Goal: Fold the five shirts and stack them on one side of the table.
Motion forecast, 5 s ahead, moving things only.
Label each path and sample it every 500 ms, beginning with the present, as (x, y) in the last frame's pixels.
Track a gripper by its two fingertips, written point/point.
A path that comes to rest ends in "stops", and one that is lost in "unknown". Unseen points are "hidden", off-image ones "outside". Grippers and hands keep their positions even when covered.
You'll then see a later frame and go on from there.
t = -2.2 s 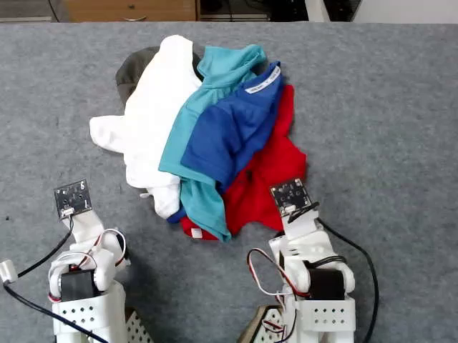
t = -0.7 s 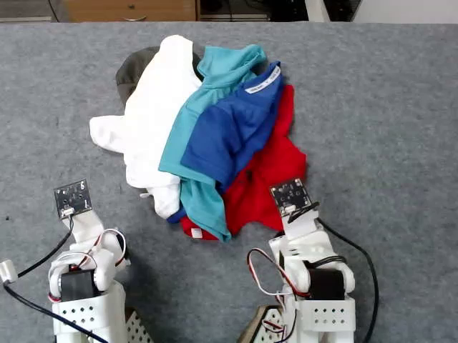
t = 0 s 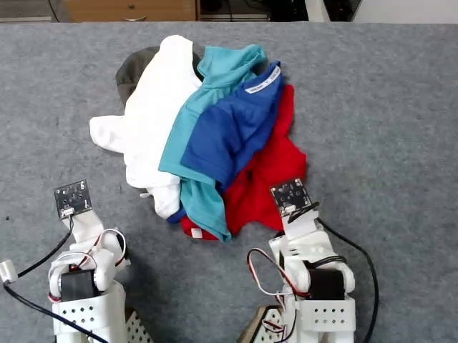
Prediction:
left gripper: (110, 244)/(117, 242) (110, 244)/(117, 242) (110, 244)/(117, 242) (110, 244)/(117, 242) (93, 197)/(99, 195) (84, 164)/(90, 164) (86, 156)/(93, 154) (82, 159)/(89, 158) (81, 157)/(88, 154) (106, 152)/(118, 148) (139, 145)/(160, 135)

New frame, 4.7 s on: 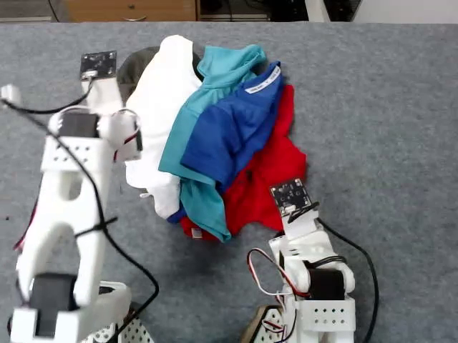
teal shirt: (206, 136) (206, 136) (204, 136) (185, 132) (165, 129) (151, 130) (140, 134) (129, 138) (185, 179) (217, 175) (224, 183)
blue shirt: (229, 134) (229, 134) (226, 136) (215, 134) (203, 132) (201, 132) (205, 134) (209, 135) (212, 136) (213, 136) (216, 136)
left gripper: (123, 152)/(139, 146) (150, 140)/(174, 128) (162, 144)/(172, 139) (128, 135)/(137, 131) (94, 126)/(101, 122) (76, 99)/(84, 96) (70, 60)/(78, 57) (64, 21)/(72, 19) (244, 77)/(254, 76) (347, 168)/(363, 159) (274, 151)/(293, 140)
right gripper: (286, 237)/(293, 234) (286, 237)/(293, 234) (286, 237)/(293, 234) (286, 230)/(293, 228) (285, 224)/(293, 222) (300, 216)/(308, 214) (324, 206)/(333, 205) (349, 196)/(358, 197) (365, 205)/(374, 207) (370, 217)/(380, 220) (354, 216)/(364, 218)

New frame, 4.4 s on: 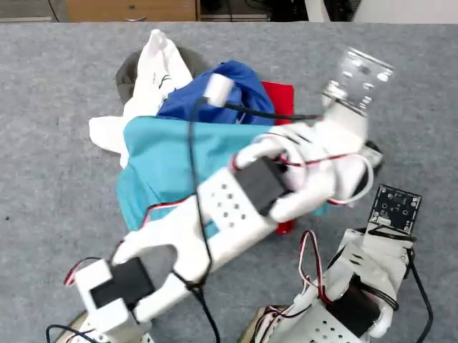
teal shirt: (216, 173) (223, 181) (229, 190) (235, 197) (235, 197) (235, 197) (235, 196) (242, 193) (276, 194) (304, 195) (305, 197)
blue shirt: (213, 136) (215, 136) (218, 136) (220, 136) (220, 136) (221, 136) (223, 136) (226, 136) (228, 139) stops
left gripper: (362, 171)/(376, 163) (288, 155)/(307, 144) (215, 138)/(238, 125) (147, 129)/(174, 115) (101, 153)/(129, 141) (54, 177)/(84, 166) (54, 203)/(83, 189) (56, 200)/(83, 186) (106, 175)/(132, 161) (154, 152)/(181, 137) (188, 141)/(223, 126)
right gripper: (374, 217)/(383, 221) (357, 216)/(367, 218) (341, 215)/(351, 216) (319, 211)/(330, 209) (277, 193)/(294, 188) (235, 176)/(258, 167) (225, 160)/(235, 156) (272, 146)/(280, 145) (325, 167)/(332, 168) (364, 186)/(372, 189) (353, 199)/(360, 202)

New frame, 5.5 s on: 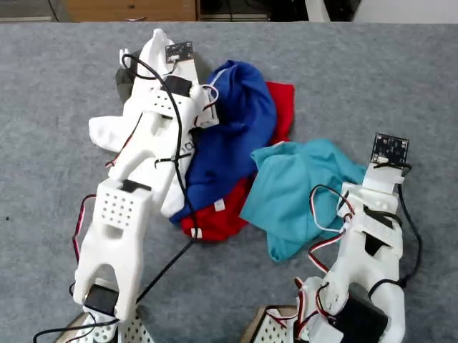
blue shirt: (223, 139) (172, 135) (119, 134) (84, 137) (80, 139) (79, 139) (79, 139) (79, 140) (79, 143) (79, 145) (79, 147)
red shirt: (243, 163) (237, 158) (233, 156) (233, 156) (233, 156) (233, 156) (210, 149) (149, 131) (82, 113) (55, 109) (54, 113)
white shirt: (150, 124) (111, 123) (74, 132) (53, 147) (52, 149) (52, 149) (52, 149) (51, 150) (50, 154) (49, 156) (48, 157)
dark olive shirt: (163, 94) (144, 92) (119, 91) (93, 93) (85, 95) stops
left gripper: (188, 139)/(208, 129) (109, 123)/(122, 117) (62, 114)/(70, 109) outside (78, 91)/(104, 81) (193, 146)/(219, 140) (165, 138)/(177, 134) (113, 104)/(122, 100) outside outside (79, 101)/(114, 84)

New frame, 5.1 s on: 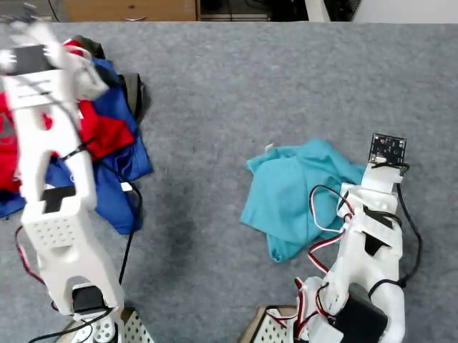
teal shirt: (305, 197) (305, 197) (305, 197) (299, 195) (301, 190) (305, 188) (308, 187) stops
blue shirt: (79, 147) (62, 147) (46, 147) stops
red shirt: (54, 114) (39, 111) (27, 108) stops
white shirt: (47, 157) (34, 165) (21, 173) (17, 185) stops
dark olive shirt: (83, 94) (79, 89) (70, 85) stops
left gripper: (79, 101)/(114, 84) (51, 121)/(77, 108) (22, 127)/(41, 118) (54, 98)/(84, 83) (100, 158)/(141, 146) (113, 174)/(151, 159) (119, 173)/(149, 154) (116, 171)/(141, 151) (114, 170)/(136, 151) stops
right gripper: (353, 199)/(360, 202) (353, 199)/(360, 202) (353, 199)/(360, 202) (334, 187)/(341, 188) (309, 142)/(317, 140) (294, 139)/(305, 131) (280, 149)/(297, 134) (255, 197)/(270, 177) (241, 228)/(254, 207) (238, 230)/(250, 212) (237, 225)/(247, 212)

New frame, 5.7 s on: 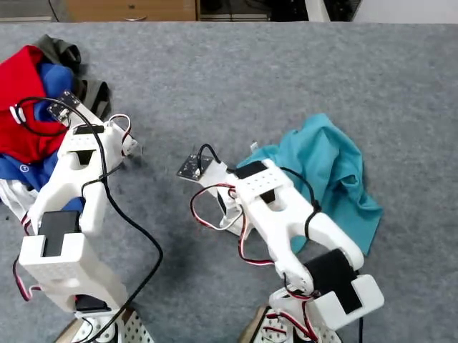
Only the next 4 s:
teal shirt: (309, 186) (312, 186) (315, 186) (322, 189) (328, 192) (333, 195) stops
left gripper: (114, 170)/(135, 151) (114, 170)/(135, 151) (114, 170)/(135, 151) (155, 165)/(178, 151) (195, 160)/(221, 150) (227, 159)/(255, 155) (226, 173)/(251, 182) (240, 195)/(263, 206) (246, 196)/(261, 195)
right gripper: (236, 218)/(242, 212) (242, 205)/(247, 199) (247, 191)/(253, 186) (314, 188)/(320, 186) (381, 185)/(388, 186) (433, 184)/(441, 187) (425, 188)/(432, 190) (423, 189)/(430, 191) (421, 191)/(428, 193)

